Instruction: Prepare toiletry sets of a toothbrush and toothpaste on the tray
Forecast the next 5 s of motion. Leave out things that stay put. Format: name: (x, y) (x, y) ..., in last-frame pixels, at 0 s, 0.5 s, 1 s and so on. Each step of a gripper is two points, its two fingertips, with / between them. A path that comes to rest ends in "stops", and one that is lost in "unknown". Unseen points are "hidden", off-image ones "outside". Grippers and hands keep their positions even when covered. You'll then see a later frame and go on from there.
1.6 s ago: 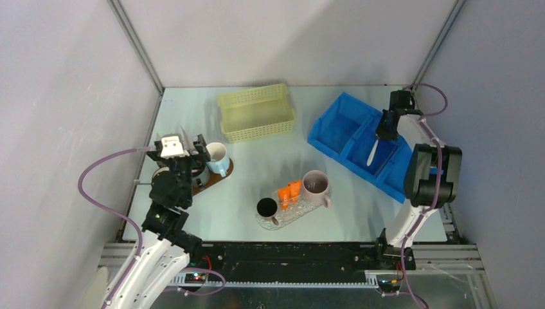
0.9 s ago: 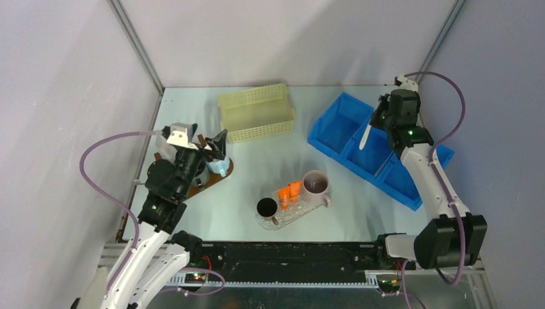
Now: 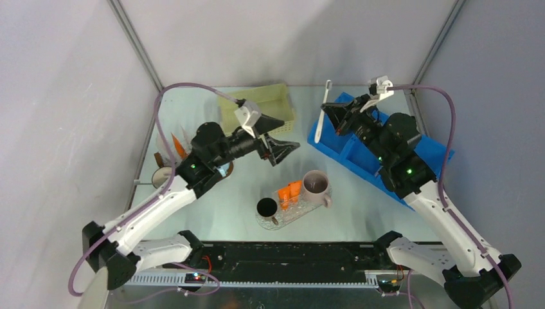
white toothbrush: (323, 112) (307, 119) (299, 125) (293, 136) (295, 148) (296, 150) (299, 153) (315, 169) (325, 189) (322, 198) (320, 201)
robot's left gripper: (285, 123)/(299, 143) (306, 134)/(313, 147) (300, 141)/(300, 142) (281, 147)/(281, 148) (282, 155)/(283, 155) (286, 155)/(286, 156) (288, 153)/(290, 158) (274, 139)/(287, 165) (257, 133)/(277, 153) (238, 124)/(264, 135) (230, 121)/(257, 129)
robot's right gripper: (325, 103)/(325, 103) (308, 114)/(308, 114) (309, 130)/(318, 121) (323, 133)/(339, 119) (308, 135)/(321, 130) (312, 141)/(318, 140) (316, 144)/(317, 144) (338, 164)/(338, 164) (347, 183)/(347, 183) (340, 192)/(340, 192) (340, 199)/(340, 199)

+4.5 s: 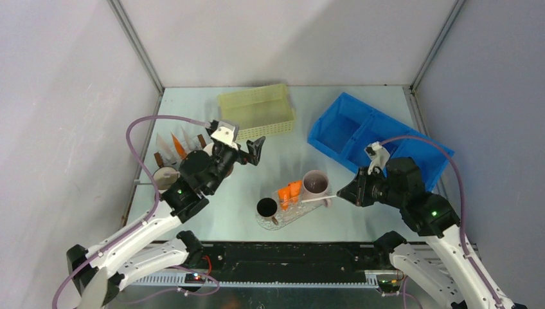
white toothbrush: (322, 198) (320, 201) (319, 202) (314, 201) (311, 201) stops
robot's left gripper: (238, 124)/(263, 135) (230, 121)/(257, 129) (223, 123)/(250, 129) (219, 122)/(247, 127) (216, 124)/(244, 129) (214, 124)/(242, 129) (213, 124)/(241, 129) (212, 125)/(240, 129) (208, 128)/(236, 132) (195, 134)/(224, 137) (192, 137)/(221, 139)
robot's right gripper: (340, 192)/(340, 192) (340, 199)/(340, 199) (339, 201)/(339, 201) (333, 198)/(334, 198) (327, 197)/(327, 197) (321, 200)/(322, 200) (319, 200)/(322, 199) (317, 200)/(327, 195) (336, 161)/(355, 162) (371, 151)/(393, 161) (385, 145)/(405, 158)

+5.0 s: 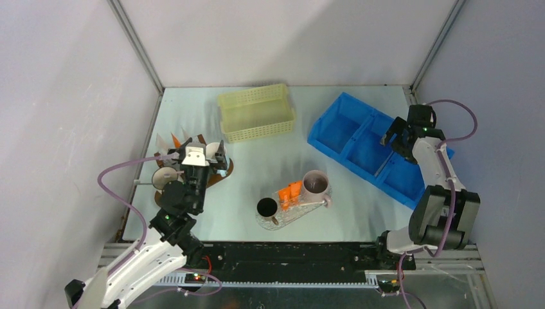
light blue toothbrush: (385, 163) (379, 152) (373, 142) (372, 139) (373, 139) (374, 139) (377, 139) (380, 140) (376, 140) stops
blue three-compartment bin: (380, 149) (374, 141) (368, 132) (367, 131) (368, 131) (369, 131) (372, 131) (376, 131) stops
robot's right gripper: (385, 145)/(405, 158) (374, 127)/(396, 130) (355, 107)/(379, 109) (359, 124)/(377, 129) (361, 128)/(376, 136) (360, 130)/(376, 139) (363, 133)/(381, 137) (367, 136)/(384, 139) (366, 136)/(379, 138) (368, 136)/(370, 136) (374, 133)/(374, 133)

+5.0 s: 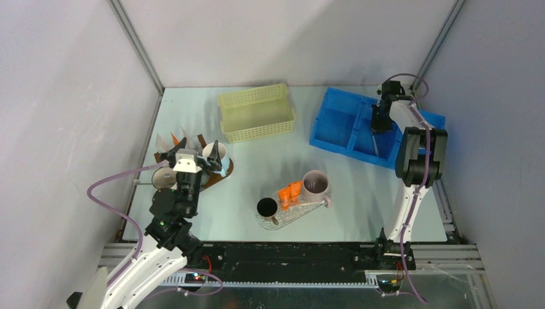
light blue toothbrush: (374, 141) (375, 140) (375, 141) (375, 138) (375, 135) (379, 114) (339, 105) (305, 120) (290, 142) (287, 149) hidden
robot's left gripper: (187, 137)/(216, 139) (191, 137)/(220, 140) (193, 137)/(222, 141) (195, 137)/(224, 141) (197, 135)/(225, 140) (204, 127)/(232, 135) (235, 116)/(259, 132) (262, 111)/(280, 129) (264, 116)/(279, 137) (260, 128)/(276, 141) (266, 152)/(276, 160)
robot's right gripper: (374, 133)/(374, 133) (377, 122)/(384, 123) (371, 143)/(379, 145) (374, 142)/(375, 143) (376, 131)/(376, 131) (381, 111)/(382, 111) (341, 104)/(341, 104) (307, 120)/(307, 120) (291, 140)/(291, 140) (285, 153)/(285, 153) (281, 161)/(281, 161)

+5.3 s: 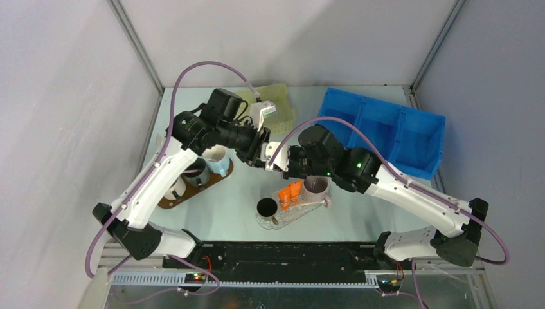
light blue toothbrush: hidden hidden (266, 172) (266, 174) (265, 175) (264, 176) (265, 179) (269, 191) hidden hidden hidden
robot's left gripper: (268, 161)/(274, 166) (271, 166)/(271, 167) (272, 168)/(274, 170) (271, 171)/(272, 173) (270, 176)/(271, 177) (270, 175)/(272, 177) (269, 178)/(269, 178) (267, 194)/(267, 194) (277, 214)/(277, 214) stops
robot's right gripper: (279, 164)/(279, 164) (278, 166)/(278, 166) (276, 170)/(276, 170) (275, 171)/(275, 171) (275, 171)/(275, 171) (274, 172)/(274, 172) (275, 179)/(275, 168) (307, 165)/(324, 141) (328, 154)/(355, 144) (337, 157)/(364, 151) (340, 157)/(368, 152)

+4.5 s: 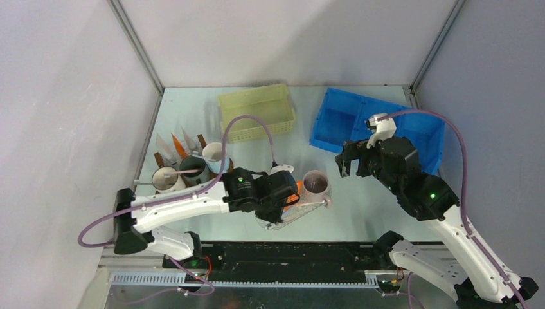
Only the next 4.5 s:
light blue toothbrush: hidden hidden (292, 213) (294, 211) (298, 209) (303, 208) (305, 208) (305, 207) hidden hidden
robot's left gripper: (279, 220)/(279, 220) (280, 217)/(280, 217) (282, 215)/(282, 215) (283, 212)/(283, 212) (282, 212)/(285, 213) (282, 208)/(290, 212) (264, 196)/(277, 200) (225, 170)/(247, 171) (213, 175)/(235, 174) (203, 170)/(226, 169)
robot's right gripper: (337, 157)/(365, 151) (340, 157)/(368, 152) (342, 157)/(370, 152) (342, 158)/(370, 152) (343, 159)/(371, 154) (343, 160)/(371, 154) (336, 168)/(361, 156) (302, 205)/(308, 179) (287, 218)/(286, 201) (284, 215)/(283, 206)

